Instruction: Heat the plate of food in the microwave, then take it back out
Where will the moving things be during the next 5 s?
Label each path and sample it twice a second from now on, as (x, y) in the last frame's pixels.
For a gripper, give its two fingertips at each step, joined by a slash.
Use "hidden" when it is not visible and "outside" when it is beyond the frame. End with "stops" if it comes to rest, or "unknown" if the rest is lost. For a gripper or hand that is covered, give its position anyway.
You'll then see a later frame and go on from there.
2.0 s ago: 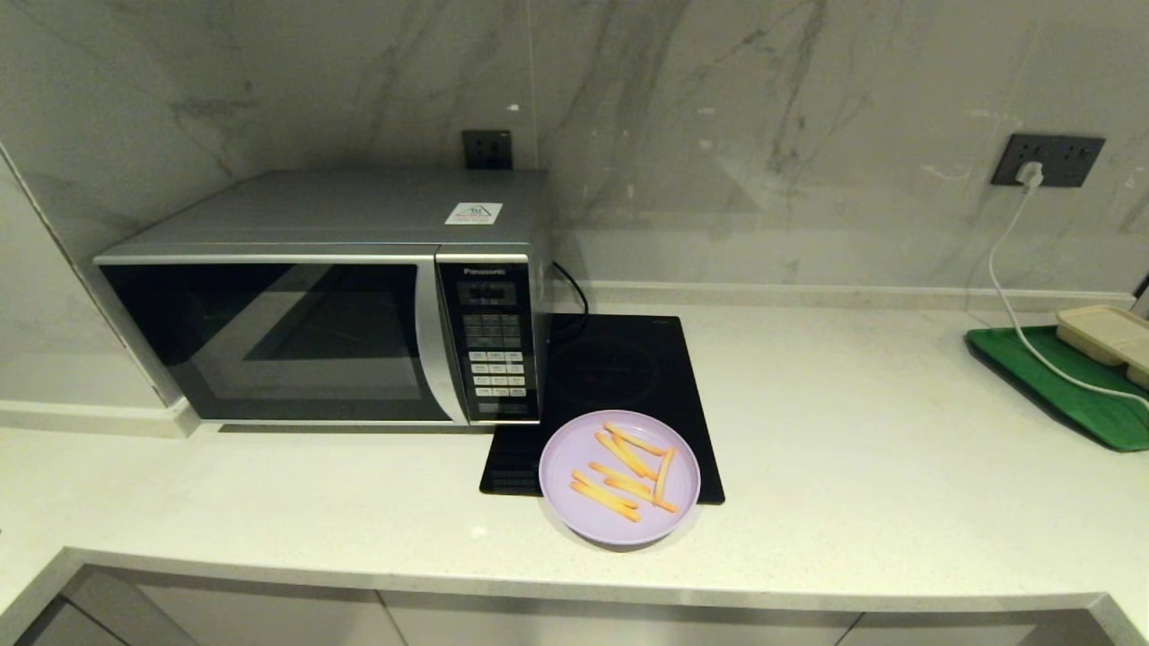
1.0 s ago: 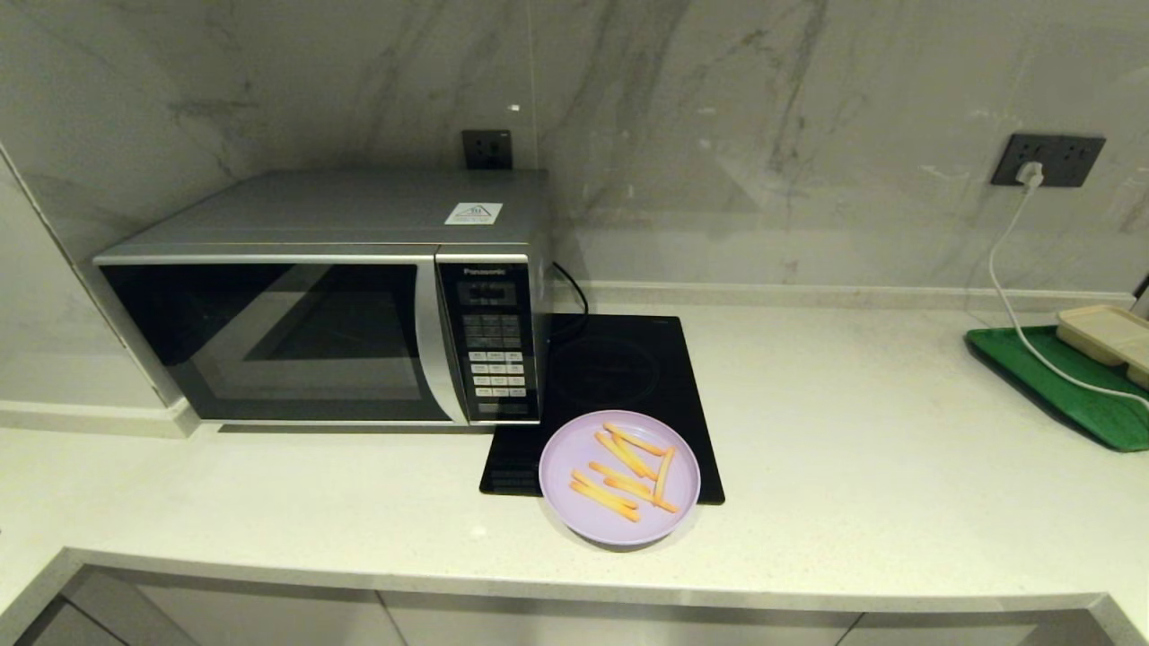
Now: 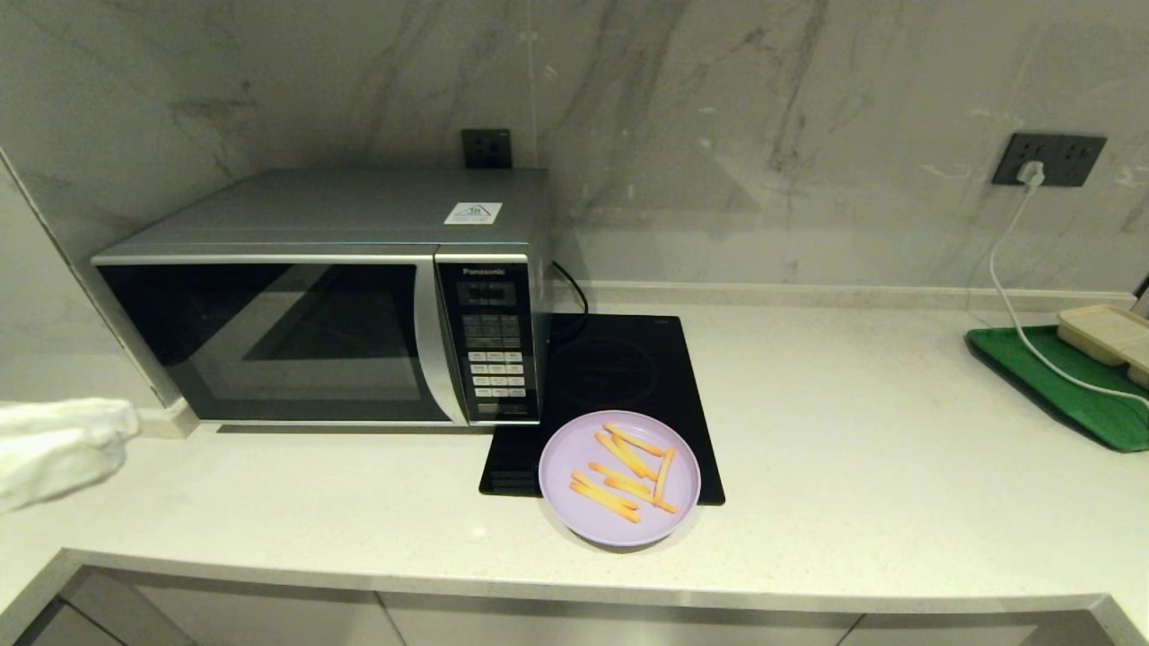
robot's left gripper: (159, 418)/(153, 435) (276, 359)/(216, 370) (353, 369)/(326, 389) (401, 374)/(395, 406) (417, 373)/(418, 415) (426, 368)/(430, 412) (434, 372)/(438, 419) (415, 378)/(420, 425) (455, 374)/(459, 425) (459, 384)/(463, 433) (425, 414)/(417, 462)

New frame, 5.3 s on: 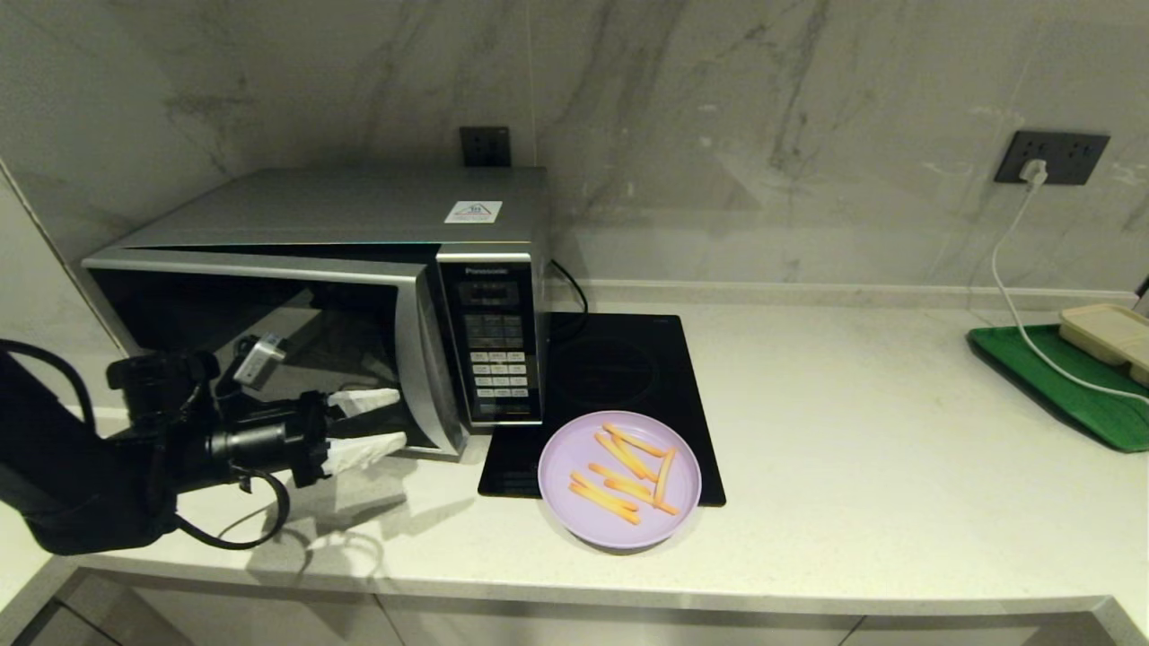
microwave door: (282, 361) (282, 363) (278, 370) (268, 381) (241, 400) (195, 422) (143, 441) (95, 456) (65, 462) (49, 462) (41, 461)
robot's left gripper: (399, 401)/(408, 442) (270, 391)/(273, 416) (295, 200)/(296, 201) (324, 180)/(327, 180) (285, 187)/(288, 188) (220, 241)/(223, 243) (210, 291)/(213, 293) (168, 300)/(171, 301) (201, 285)/(204, 285) (157, 340)/(160, 340) (148, 337)/(151, 338)

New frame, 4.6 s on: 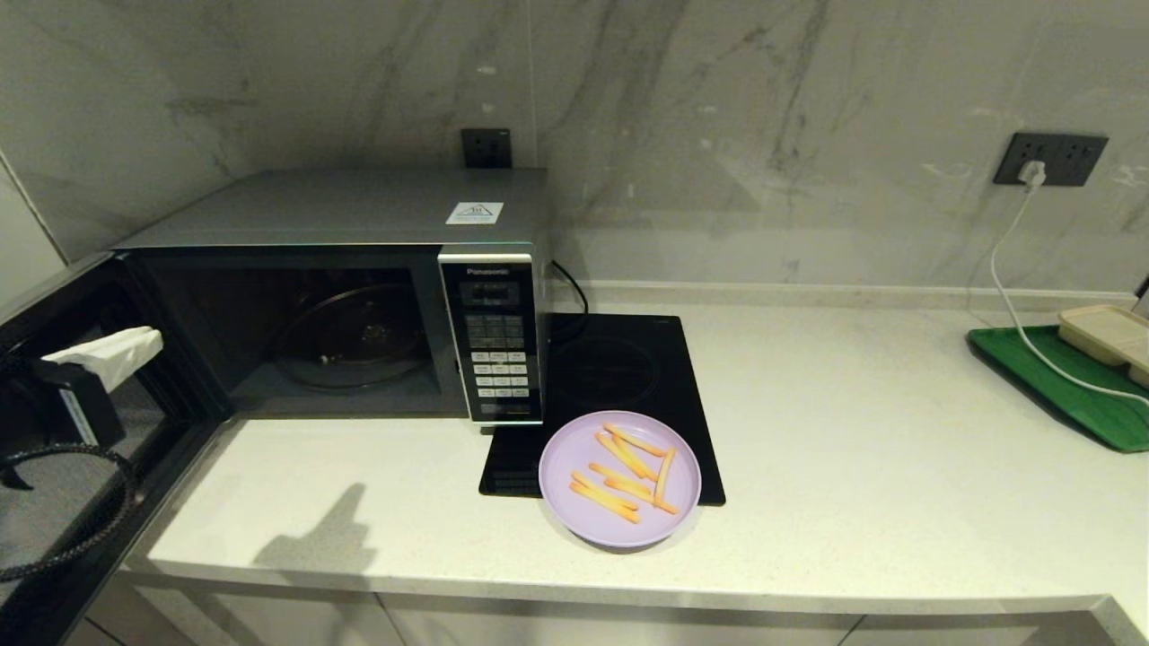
robot's left gripper: (153, 341)/(156, 342) (147, 335)/(150, 336) (180, 336)/(182, 336) (402, 410)/(404, 410) (476, 518)/(477, 520) (547, 453)/(549, 454) (499, 470)/(538, 473) (492, 469)/(560, 475) (490, 458)/(564, 461) (483, 465)/(560, 467) (482, 472)/(560, 477)

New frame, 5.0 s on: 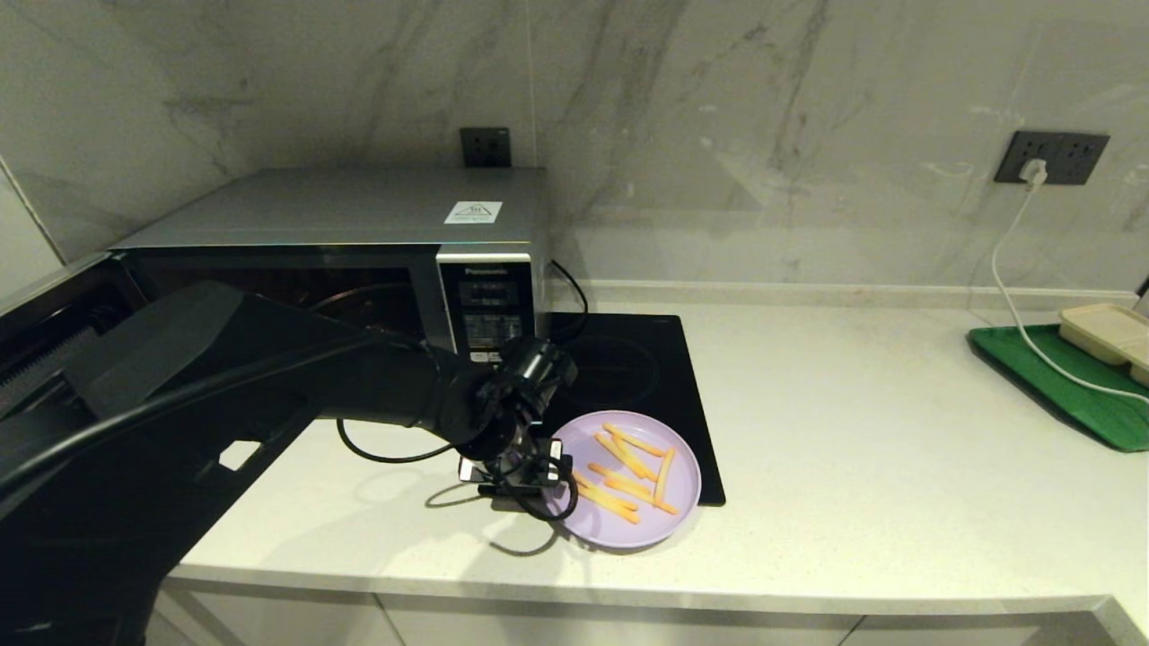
purple plate of fries: (619, 477) (618, 477) (597, 480) (594, 477) (595, 475) (600, 481) (599, 479) (595, 472) (588, 473) (581, 487) (571, 503)
robot's left gripper: (482, 472)/(560, 477) (481, 473)/(558, 480) (502, 477)/(533, 480) (511, 481)/(521, 482) (510, 478)/(519, 478) (515, 470)/(521, 470) (516, 464)/(521, 465) (510, 455)/(514, 455) (504, 454)/(507, 454) (497, 485)/(500, 485) (483, 495)/(487, 495)

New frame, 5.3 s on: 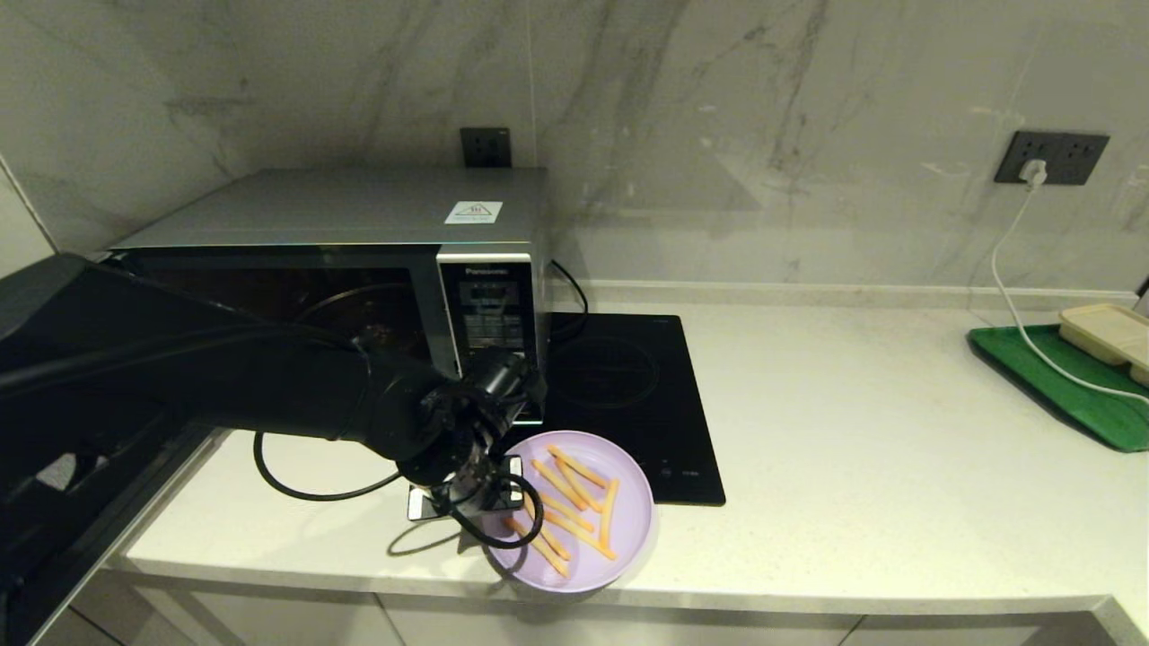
purple plate of fries: (566, 511) (548, 499) (534, 497) (522, 498) (512, 499) (501, 500) (483, 493) (468, 478) (442, 478) (417, 473) (393, 461)
robot's left gripper: (474, 504)/(478, 504) (456, 491)/(458, 490) (438, 493)/(440, 492) (436, 487)/(439, 486) (422, 490)/(425, 489) (408, 500)/(411, 499) (388, 496)/(390, 495) (373, 487)/(375, 485) (347, 493)/(350, 491) (325, 487)/(327, 485) (293, 481)/(296, 479)

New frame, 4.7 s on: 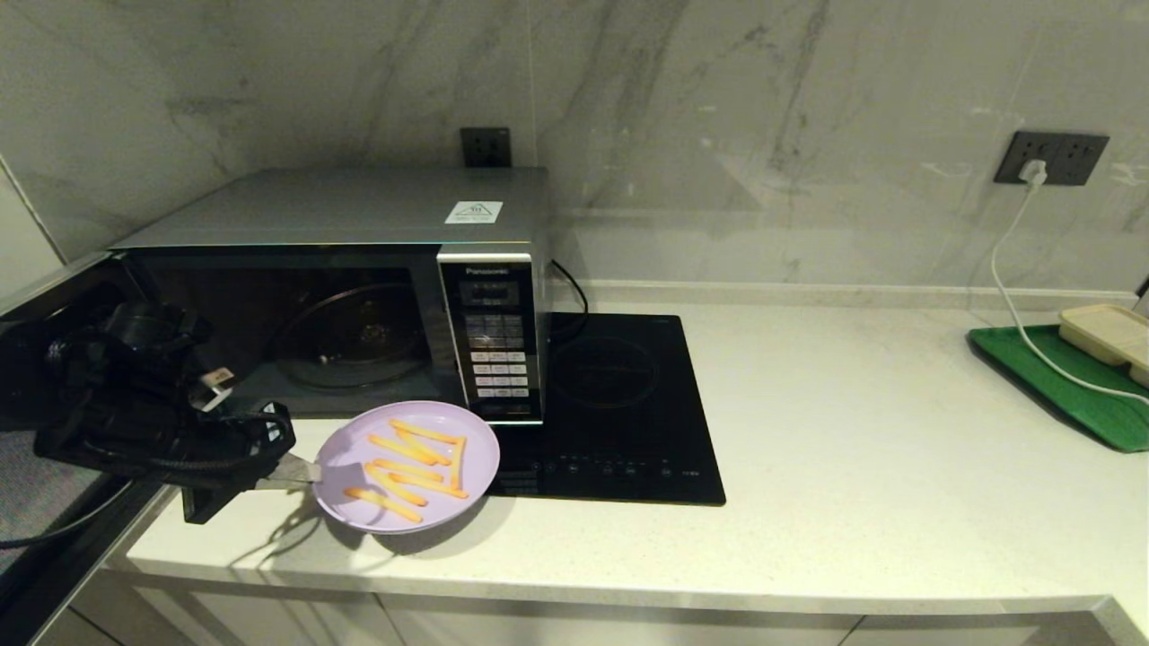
purple plate of fries: (406, 467) (382, 457) (369, 436) (354, 421) (349, 401) (348, 384) (347, 368) (345, 357) (348, 355) (349, 352) (363, 351)
robot's left gripper: (308, 483)/(311, 481) (283, 479)/(286, 477) (271, 463)/(274, 461) (259, 446)/(261, 444) (257, 426)/(259, 424) (263, 416)/(265, 413) (265, 399)/(267, 396) (267, 388)/(269, 385) (275, 386)/(276, 384) (279, 382)/(280, 380) (290, 374)/(291, 373)

